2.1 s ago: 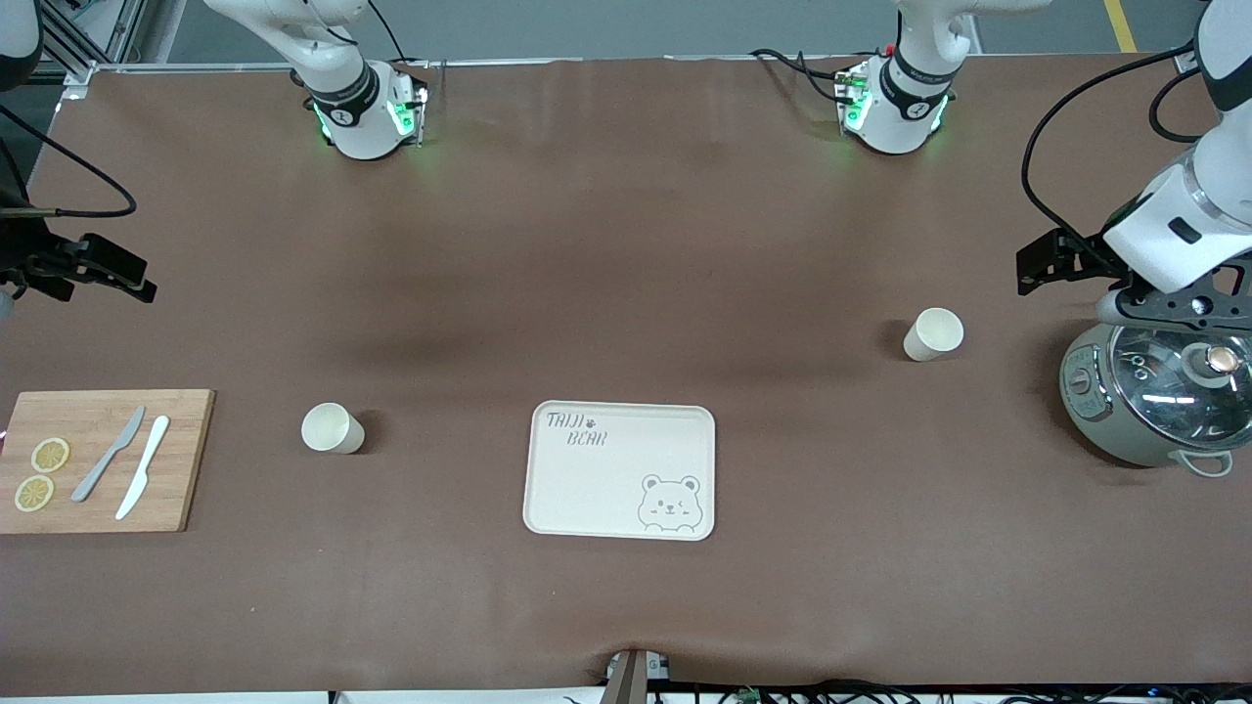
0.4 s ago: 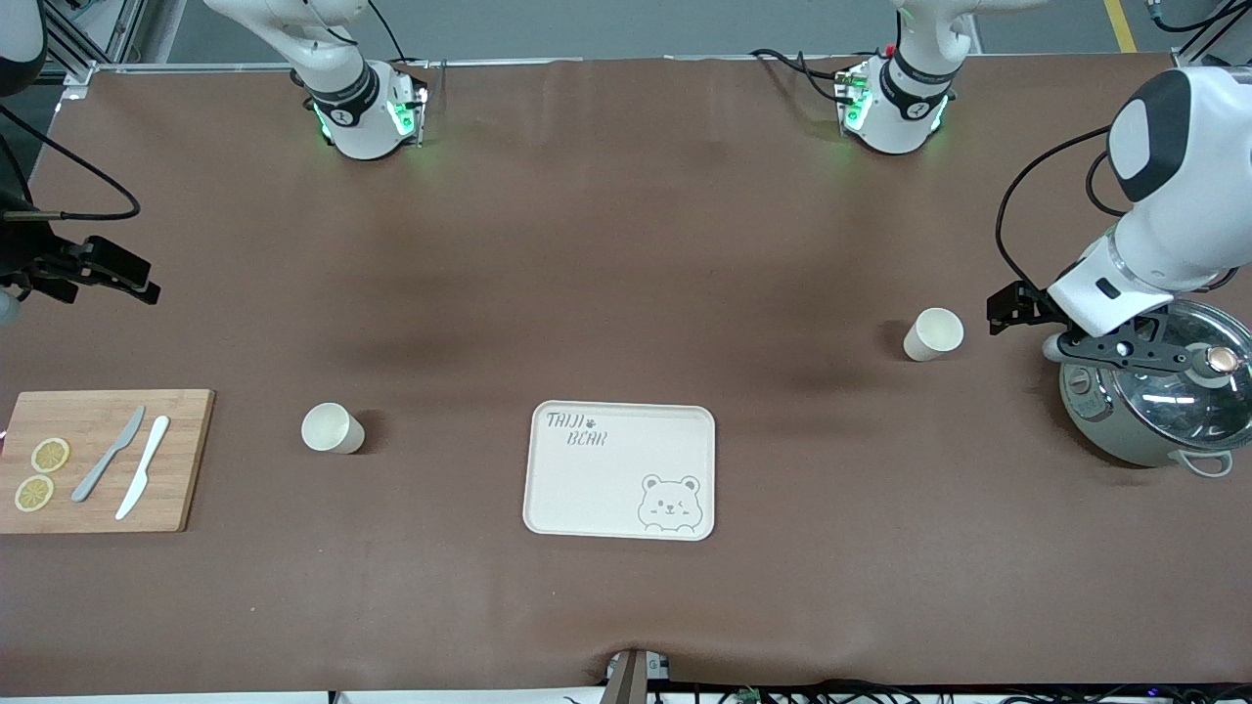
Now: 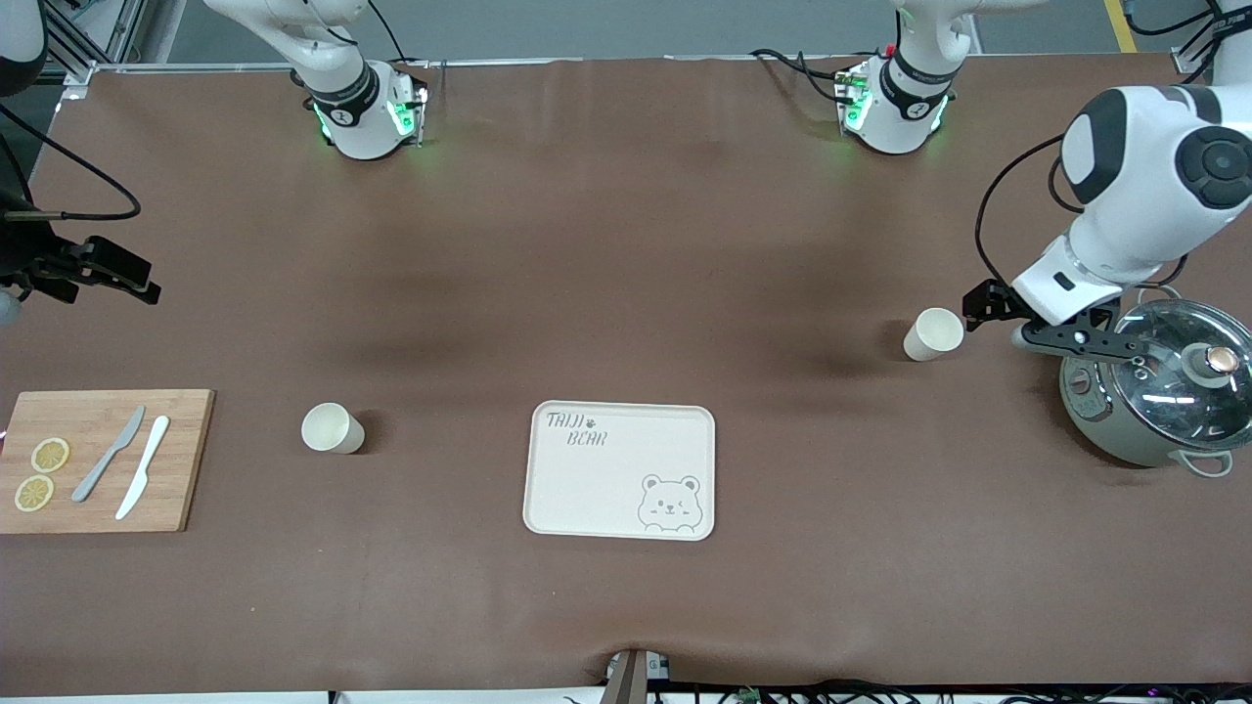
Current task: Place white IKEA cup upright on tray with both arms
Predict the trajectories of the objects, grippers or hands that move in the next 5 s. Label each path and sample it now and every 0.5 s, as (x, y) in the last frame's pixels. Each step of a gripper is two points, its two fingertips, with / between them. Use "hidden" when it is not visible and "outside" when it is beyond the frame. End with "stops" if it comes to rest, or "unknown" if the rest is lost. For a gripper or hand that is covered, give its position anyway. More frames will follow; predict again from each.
robot's left gripper: (972, 327)/(1037, 337) (954, 328)/(1015, 338) (954, 327)/(1012, 338) (948, 326)/(1004, 336) (947, 325)/(1001, 334) (940, 334)/(992, 343) (942, 337)/(986, 345) (964, 343)/(973, 345) (967, 345)/(972, 345) (971, 354)/(974, 354) (955, 360)/(958, 360)

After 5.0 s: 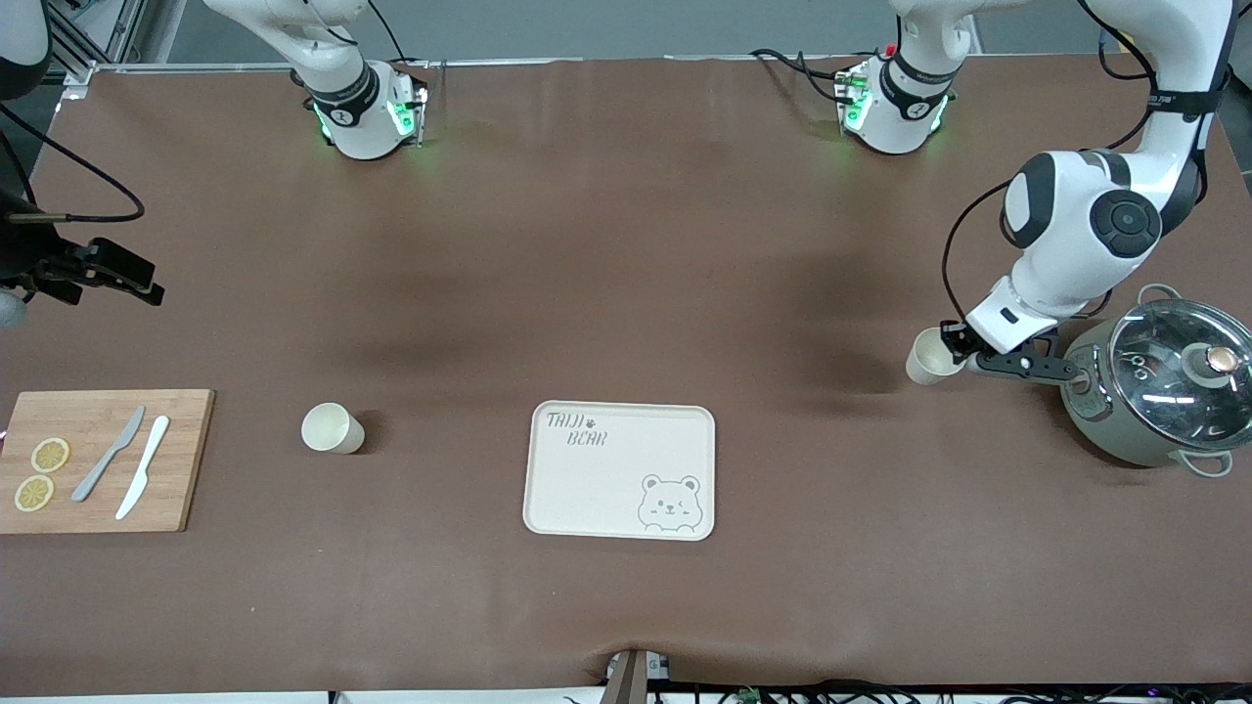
white cup: (933, 356) (904, 362) (845, 372) (792, 393) (747, 413) (715, 426) (683, 428) (663, 432) (653, 432) (647, 427) (646, 422)
robot's left gripper: (956, 359)/(959, 360) (928, 366)/(931, 366) (872, 375)/(875, 375) (815, 398)/(818, 398) (764, 414)/(767, 414) (734, 429)/(737, 429) (707, 425)/(709, 425) (683, 429)/(686, 429) (670, 434)/(673, 434) (662, 422)/(665, 422) (663, 420)/(665, 420)

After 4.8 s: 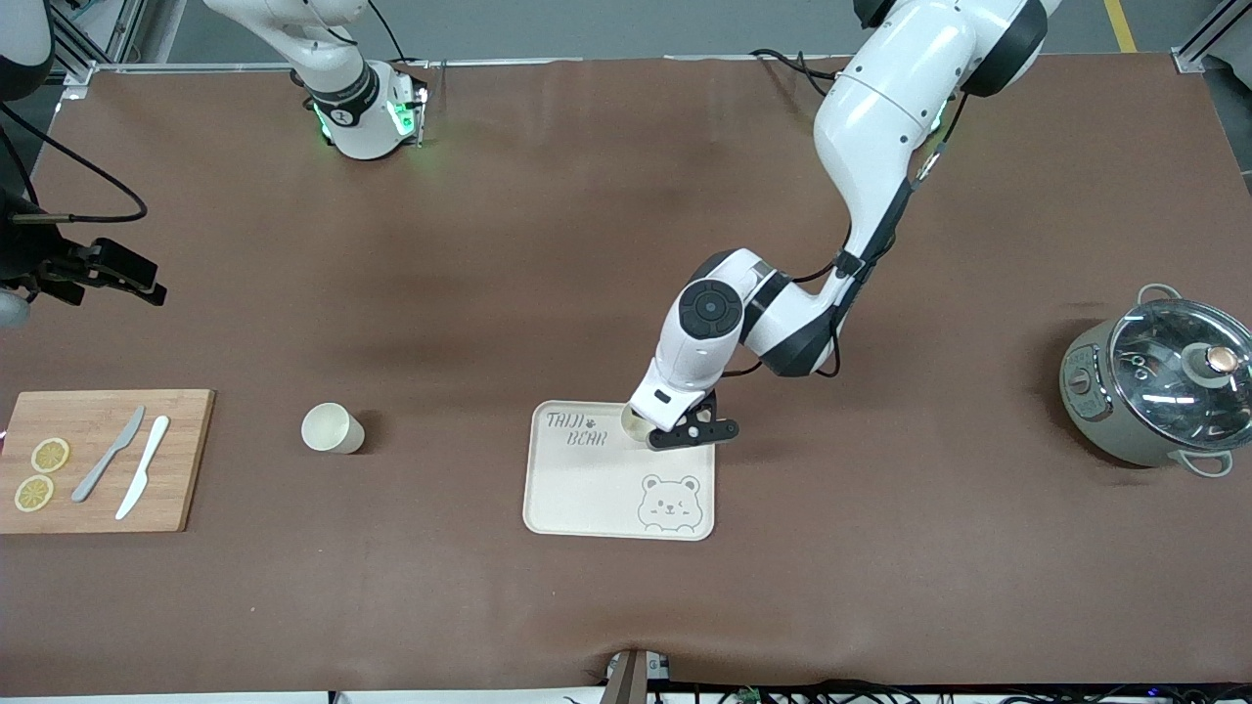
robot's left gripper: (663, 420)/(665, 420) (663, 420)/(666, 420) (666, 420)/(669, 420) (667, 421)/(670, 420) (664, 419)/(687, 417) (659, 420)/(686, 418) (652, 426)/(688, 422) (658, 425)/(698, 420) (704, 419)/(751, 415) (794, 419)/(858, 419) (866, 422)/(938, 427)
robot's right gripper: (85, 298)/(161, 298) (85, 298)/(161, 298) (88, 300)/(162, 300) (88, 300)/(163, 300) (88, 300)/(163, 300) (89, 300)/(163, 300) (88, 304)/(163, 304) (140, 392)/(207, 392) (183, 432)/(244, 433) (218, 435)/(275, 436) (234, 437)/(289, 436)

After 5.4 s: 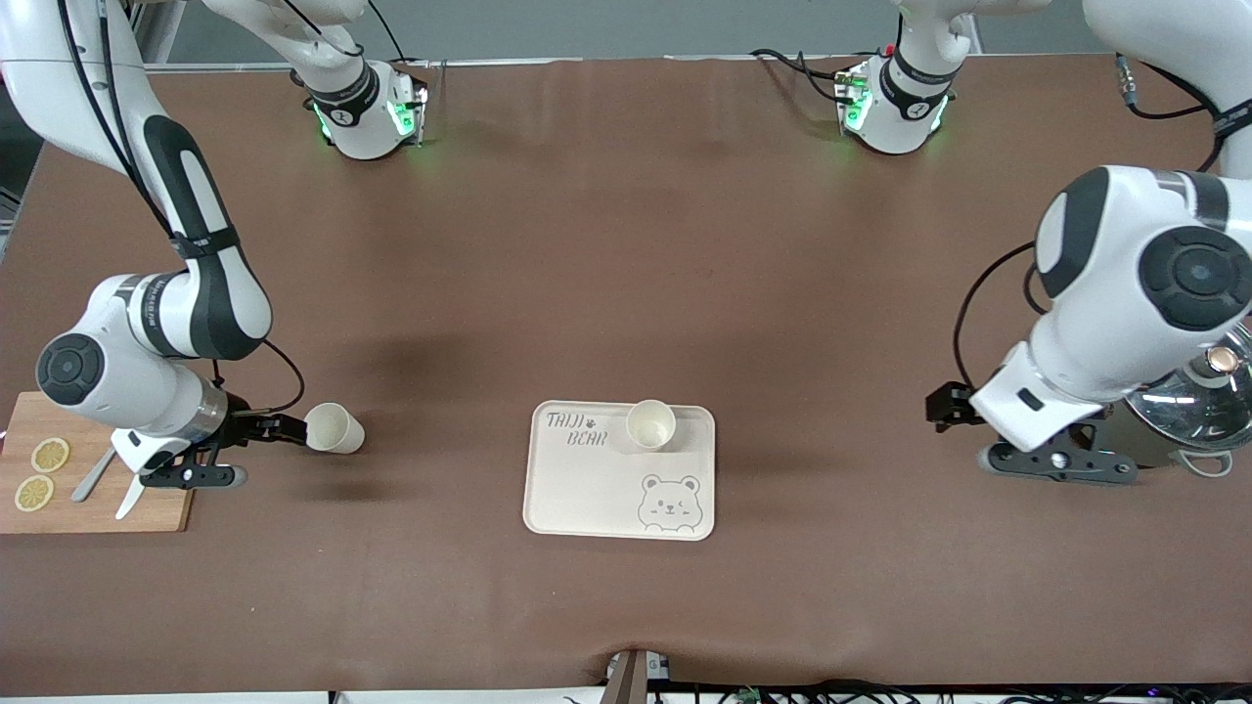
white cup: (333, 428) (333, 428) (333, 428) (333, 428) (330, 430) (327, 432) (324, 432) (293, 409) (356, 403) (434, 411) (513, 419)
robot's left gripper: (941, 426)/(1018, 433) (1033, 429)/(1111, 436) (1041, 408)/(1118, 412) (1028, 346)/(1110, 347) (1045, 304)/(1128, 303) (1052, 283)/(1134, 284) (1051, 279)/(1129, 278) (1042, 274)/(1118, 269) (1044, 268)/(1119, 263) (1060, 262)/(1136, 257) (1064, 261)/(1140, 256)
robot's right gripper: (247, 440)/(301, 439) (257, 437)/(310, 436) (268, 432)/(319, 430) (274, 433)/(320, 432) (293, 434)/(317, 433) (305, 434)/(308, 434) (304, 433)/(306, 433) (267, 411)/(270, 411) (336, 401)/(338, 401) (429, 392)/(431, 393) (499, 411)/(501, 412)

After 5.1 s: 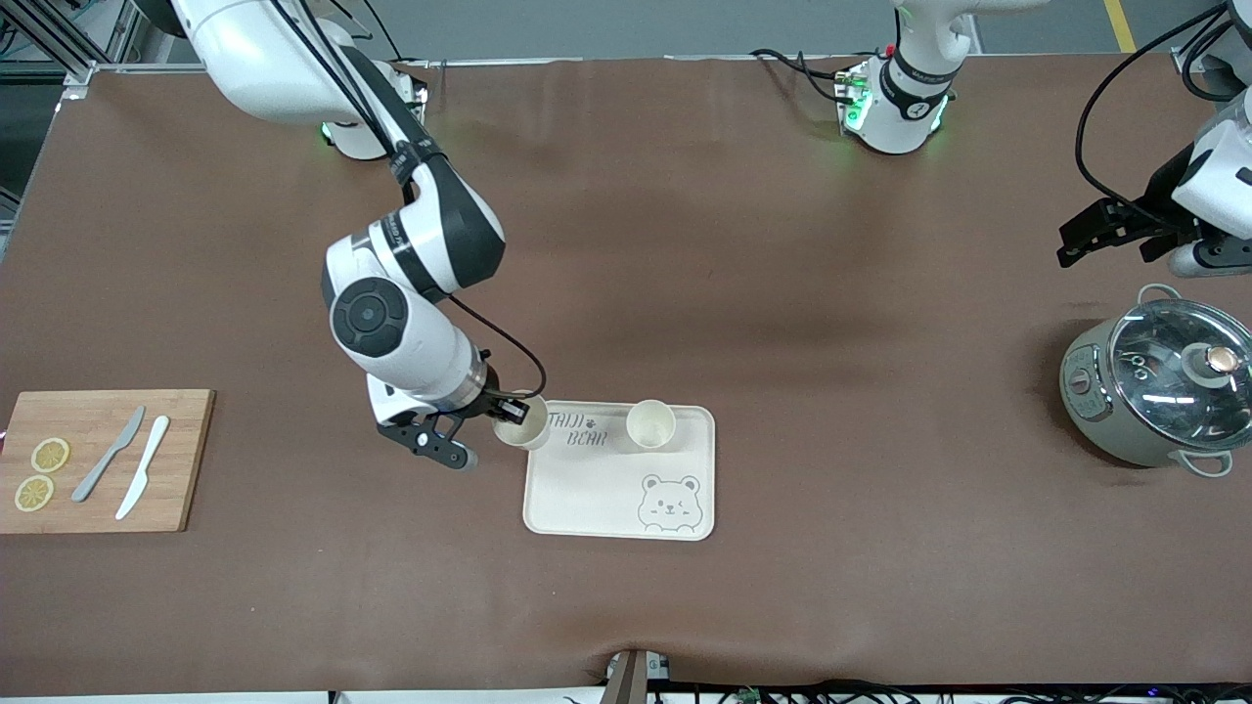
white cup: (522, 420) (542, 439) (558, 453) (560, 457) stops
robot's right gripper: (505, 413)/(507, 414) (534, 434)/(537, 435) (542, 449)/(544, 450) (544, 451)/(546, 452) (543, 453)/(545, 454) (534, 453)/(548, 459) (516, 445)/(562, 465) (505, 434)/(555, 456) (400, 371)/(465, 388) (161, 343)/(236, 347) (71, 350)/(149, 354)

